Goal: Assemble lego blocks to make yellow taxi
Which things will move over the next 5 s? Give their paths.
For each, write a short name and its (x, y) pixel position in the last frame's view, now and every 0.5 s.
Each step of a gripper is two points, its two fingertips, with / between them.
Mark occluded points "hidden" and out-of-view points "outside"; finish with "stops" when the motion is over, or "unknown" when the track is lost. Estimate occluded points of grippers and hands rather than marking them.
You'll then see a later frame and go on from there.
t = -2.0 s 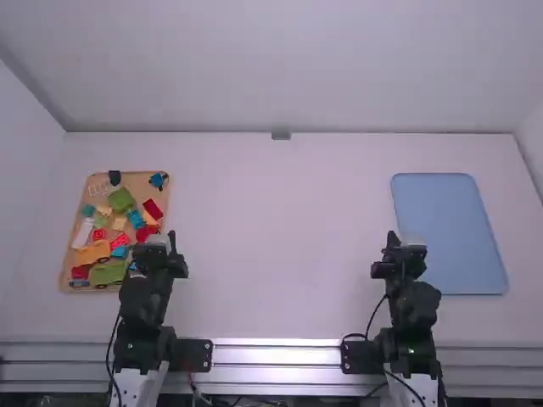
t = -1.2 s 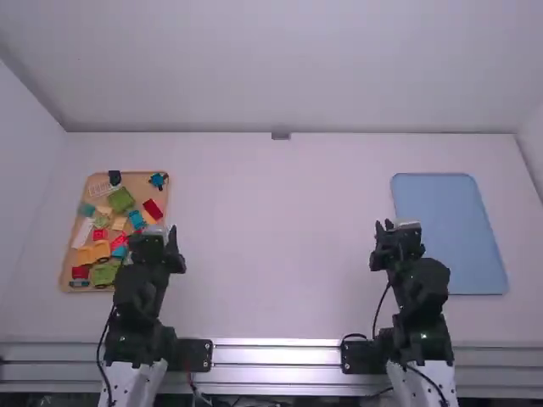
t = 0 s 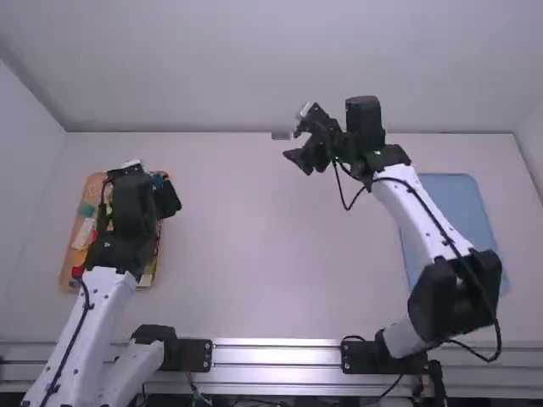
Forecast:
yellow lego car base with wheels: (92, 253) hidden (92, 253) (92, 253) (92, 253) (92, 253) (92, 253) (92, 253) (92, 253) (109, 245) (151, 225)
robot's left gripper: (135, 196)/(168, 185) (93, 211)/(128, 183) (80, 216)/(112, 185) (77, 197)/(116, 173) (80, 214)/(114, 189) (77, 247)/(94, 220) (88, 262)/(98, 238) (94, 264)/(100, 240) (99, 265)/(102, 243) (97, 264)/(99, 246) (83, 253)/(90, 234)
robot's right gripper: (285, 153)/(302, 128) (247, 173)/(254, 141) (253, 169)/(255, 139) (244, 174)/(250, 143) stops

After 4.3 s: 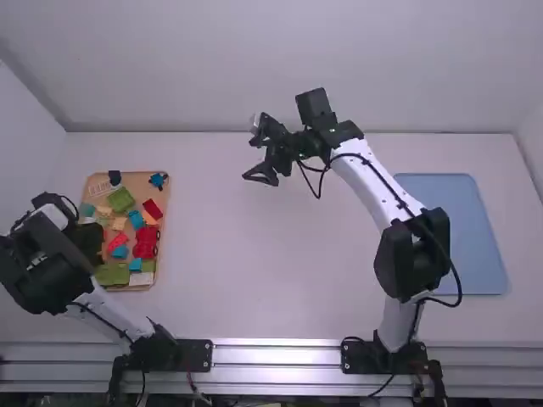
yellow lego car base with wheels: (92, 253) (134, 233) (176, 214) (218, 194) (265, 228) (275, 248) stops
robot's left gripper: (100, 263)/(101, 246) (91, 262)/(97, 243) (113, 232)/(128, 216) (209, 213)/(227, 219) (255, 230)/(262, 247) (265, 241)/(264, 260) (258, 234)/(259, 266) (210, 205)/(233, 226) (128, 226)/(160, 206) (63, 265)/(77, 226) (68, 244)/(91, 210)
robot's right gripper: (244, 175)/(250, 143) (244, 175)/(250, 143) (243, 171)/(249, 138) (252, 164)/(256, 132) (264, 160)/(264, 128) (263, 161)/(262, 129) (260, 163)/(258, 130) (258, 164)/(256, 132) (246, 169)/(244, 135) (243, 171)/(239, 136) (243, 171)/(239, 135)

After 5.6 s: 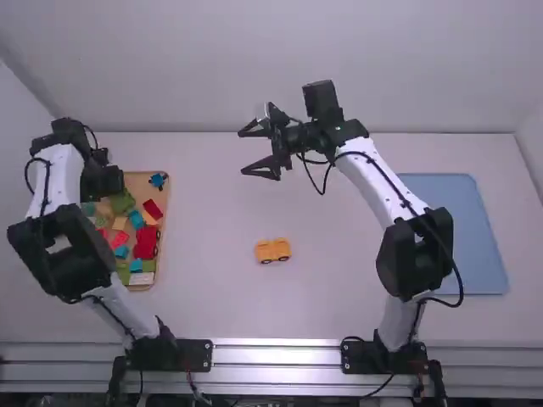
small light yellow lego brick: (120, 223) (120, 223) (120, 223) (120, 223) hidden hidden hidden hidden hidden (225, 237) (228, 239)
robot's left gripper: (99, 199)/(122, 194) (97, 216)/(117, 214) (102, 221)/(123, 218) (106, 218)/(128, 215) (108, 222)/(127, 220) (116, 226)/(127, 224) (117, 231)/(126, 227) (106, 231)/(115, 225) (164, 230)/(171, 222) (214, 238)/(218, 228) (234, 250)/(235, 241)
robot's right gripper: (243, 170)/(240, 134) (243, 170)/(240, 134) (242, 169)/(239, 132) (242, 169)/(239, 132) (242, 169)/(239, 132) (242, 168)/(239, 131) (242, 168)/(239, 131) (242, 168)/(239, 131) (248, 165)/(246, 129) (253, 164)/(252, 130) (255, 163)/(254, 129)

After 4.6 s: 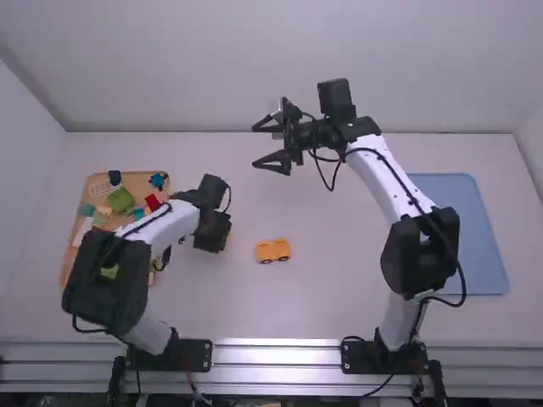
small light yellow lego brick: (225, 237) (228, 239) (232, 241) (235, 242) stops
robot's left gripper: (222, 246)/(225, 237) (235, 249)/(236, 240) (230, 258)/(234, 227) (178, 195)/(210, 179) (193, 179)/(217, 202) (240, 208)/(237, 244) (236, 211)/(243, 244) (225, 219)/(234, 248) (233, 229)/(237, 255) (236, 239)/(237, 254) (237, 237)/(238, 246)
robot's right gripper: (254, 164)/(253, 129) (255, 163)/(254, 129) (256, 162)/(256, 128) (266, 160)/(265, 127) (300, 169)/(304, 147) (306, 221)/(294, 186) (301, 236)/(295, 203) (291, 252)/(283, 218) (283, 247)/(278, 214) (282, 245)/(280, 213) (283, 247)/(281, 217)

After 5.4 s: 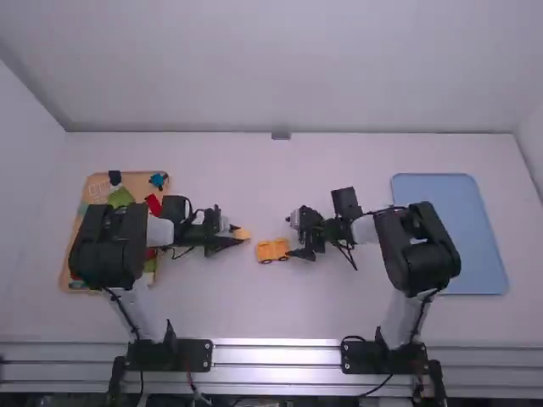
yellow lego car base with wheels: (273, 250) (247, 247) (245, 246) (243, 246) (246, 242) (264, 246) (277, 252) stops
small light yellow lego brick: (242, 234) (253, 237) (241, 233) (230, 229) (225, 229) (254, 237) (269, 239) (268, 243) stops
robot's left gripper: (242, 232)/(243, 240) (253, 235)/(254, 244) (229, 225)/(231, 234) (225, 225)/(226, 234) (225, 228)/(226, 237) (253, 234)/(253, 244) (268, 235)/(268, 245) (267, 242)/(267, 251) stops
robot's right gripper: (286, 252)/(286, 220) (282, 260)/(281, 229) (258, 256)/(259, 224) (243, 261)/(252, 231) (245, 251)/(249, 230) (264, 253)/(266, 236) (278, 261)/(282, 244) (277, 254)/(280, 237) stops

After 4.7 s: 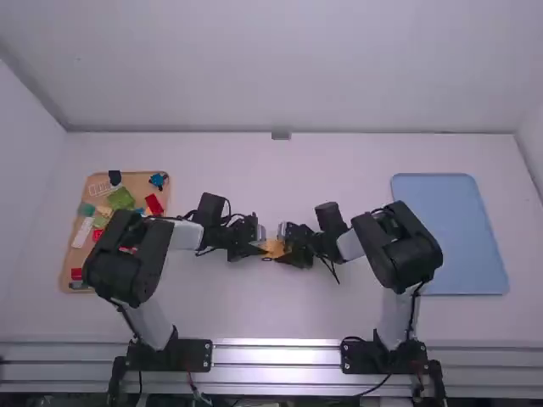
robot's left gripper: (266, 242)/(266, 251) (266, 240)/(267, 255) (264, 237)/(265, 258) (268, 240)/(268, 250) (265, 241)/(266, 251) (260, 236)/(261, 256) (266, 230)/(266, 246) (272, 247)/(272, 247) (269, 251)/(269, 251) (268, 249)/(268, 249) (252, 208)/(257, 222)

